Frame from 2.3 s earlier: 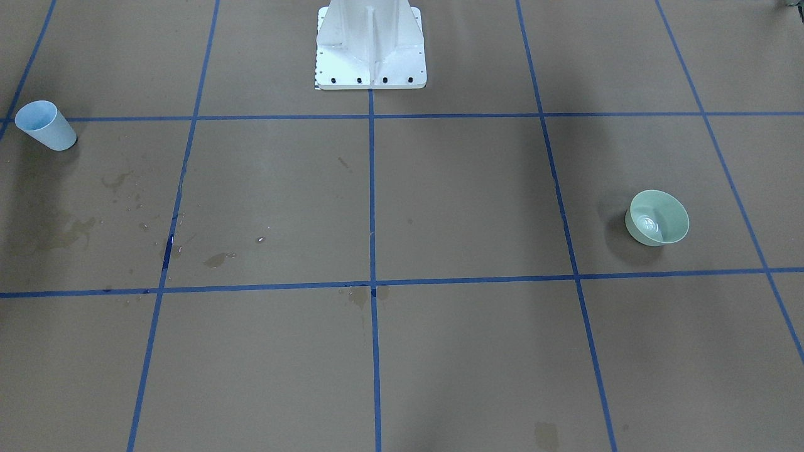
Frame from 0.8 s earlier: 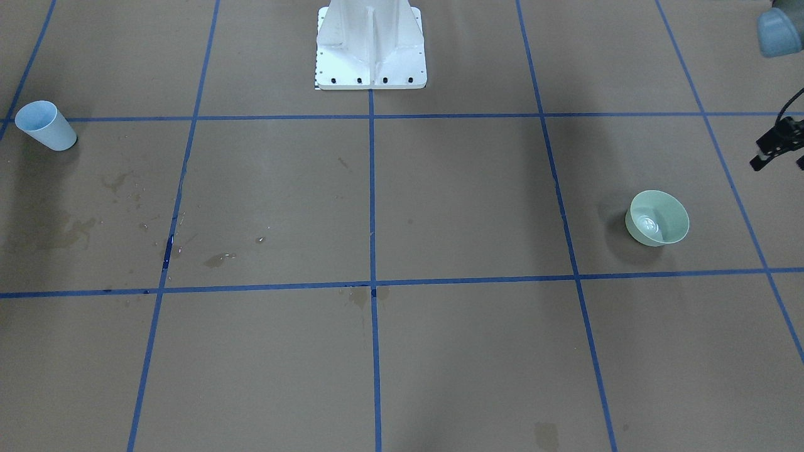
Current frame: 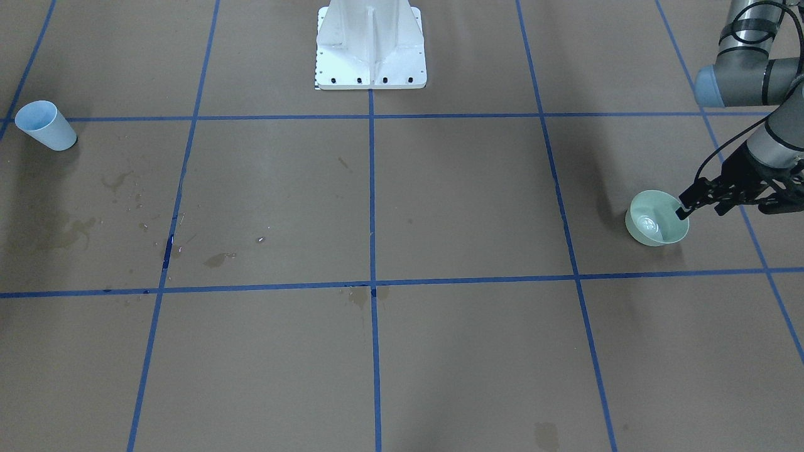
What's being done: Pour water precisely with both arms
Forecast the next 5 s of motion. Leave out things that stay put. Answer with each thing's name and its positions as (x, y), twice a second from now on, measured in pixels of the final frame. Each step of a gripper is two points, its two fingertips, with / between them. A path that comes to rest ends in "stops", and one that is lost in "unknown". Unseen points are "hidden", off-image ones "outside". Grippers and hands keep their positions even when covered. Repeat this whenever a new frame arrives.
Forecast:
mint green bowl: (657, 218) (657, 218) (657, 216) (657, 213) (561, 217) (454, 222) (403, 226) (387, 232) (372, 237) stops
robot's left gripper: (714, 214)/(678, 217) (698, 220)/(662, 222) (681, 219)/(661, 221) (672, 213)/(672, 213) (648, 214)/(647, 214) (487, 213)/(486, 213) (405, 219)/(404, 220) (397, 225)/(396, 225) (409, 220)/(383, 230) (431, 205)/(389, 222) (460, 187)/(419, 205)

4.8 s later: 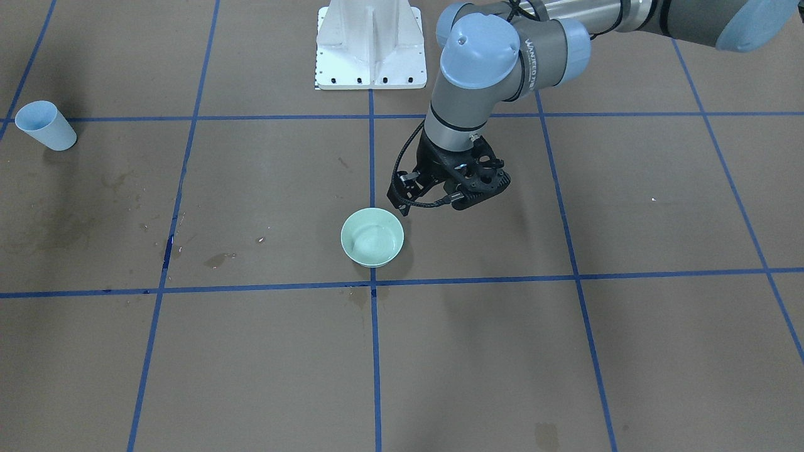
robot's left gripper: (446, 193)/(404, 210) (473, 176)/(432, 195) (477, 174)/(436, 193) (483, 175)/(442, 194) stops
robot's right gripper: outside outside outside (14, 97)/(8, 52) (37, 119)/(34, 77) (58, 138)/(57, 98) (61, 144)/(63, 106) (57, 153)/(59, 116) (45, 152)/(48, 115) (38, 149)/(44, 113) (40, 145)/(46, 109)

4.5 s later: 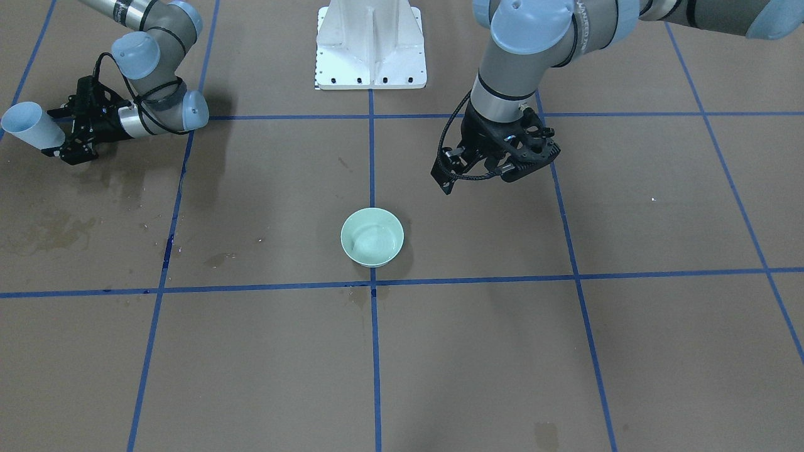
robot's left gripper: (487, 171)/(447, 189) (487, 170)/(446, 189) (487, 170)/(446, 189) (486, 170)/(446, 189) (486, 170)/(446, 189) (487, 170)/(446, 188) (486, 169)/(446, 188) (484, 169)/(443, 187) (486, 168)/(444, 186) (514, 179)/(470, 195) (538, 188)/(494, 204)
robot's right gripper: (38, 149)/(44, 113) (40, 144)/(47, 109) (35, 140)/(41, 105) (22, 138)/(28, 103) (14, 138)/(21, 104) (13, 135)/(17, 108) outside outside outside outside outside

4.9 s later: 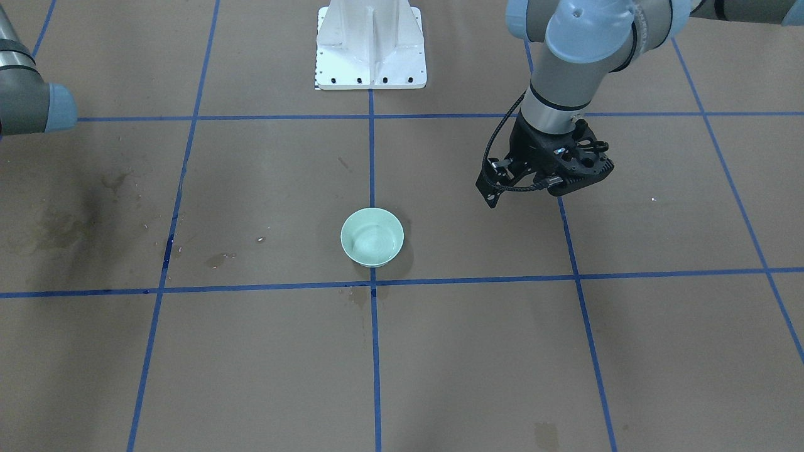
light blue cup: hidden hidden hidden (263, 220) (284, 207) (308, 202) (330, 199) (337, 193) (344, 189) (350, 189) (356, 191)
robot's left gripper: (535, 187)/(491, 203) (561, 200)/(516, 217) (583, 207)/(537, 225) (609, 211)/(562, 230) (660, 216)/(610, 231) (685, 215)/(634, 230) (689, 214)/(638, 229) (691, 213)/(642, 228) stops
robot's right gripper: outside outside (147, 280)/(98, 307) (284, 220)/(253, 253) (314, 200)/(289, 229) (319, 201)/(296, 228) (346, 196)/(323, 223) (355, 192)/(332, 216) (352, 182)/(329, 205) stops

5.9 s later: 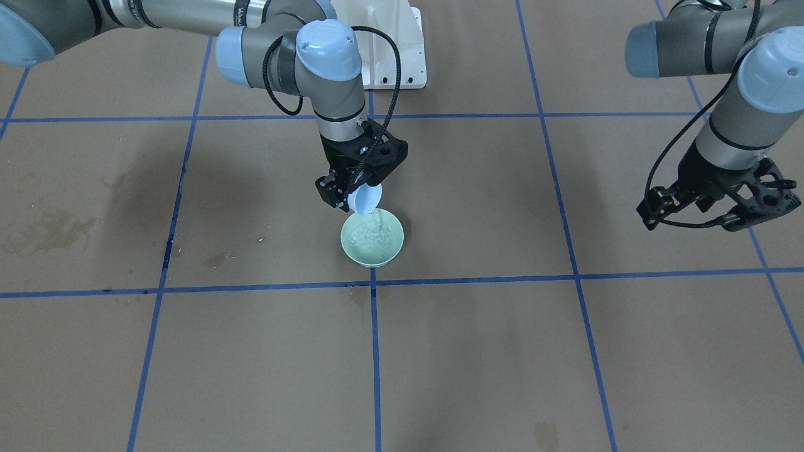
light blue cup: (363, 196) (348, 199) (331, 202) (199, 211) (86, 222) (25, 234) (13, 237) stops
robot's left gripper: (698, 209)/(649, 225) (697, 207)/(648, 222) (696, 205)/(647, 220) (695, 199)/(645, 215) (693, 191)/(642, 206) stops
robot's right gripper: (365, 186)/(342, 207) (378, 191)/(354, 215) (352, 200)/(321, 224) (222, 224)/(179, 234) (92, 240)/(49, 235) (31, 255)/outside (14, 257)/outside (9, 258)/outside (7, 258)/outside (4, 256)/outside (2, 252)/outside

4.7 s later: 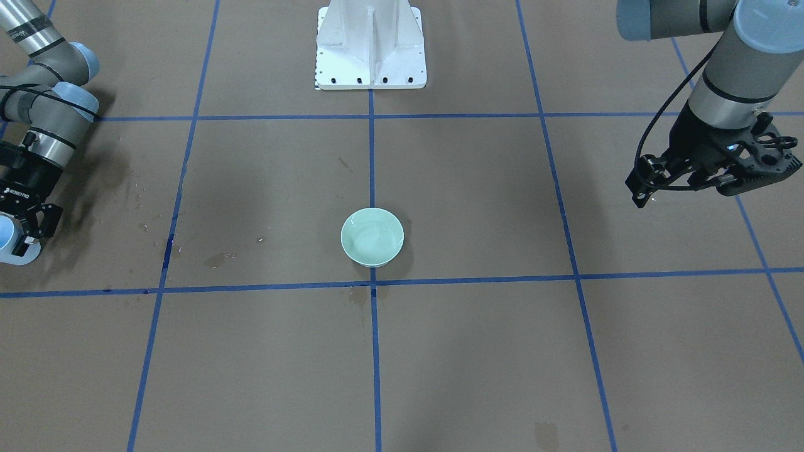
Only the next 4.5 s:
robot's left gripper: (690, 188)/(639, 203) (690, 188)/(639, 203) (690, 187)/(639, 202) (689, 186)/(638, 201) (615, 182)/(566, 195) (497, 195)/(450, 205) (443, 231)/(399, 240) (425, 234)/(382, 243) (420, 229)/(380, 236) (412, 228)/(383, 233)
robot's right gripper: (6, 254)/outside outside outside outside outside outside outside outside stops

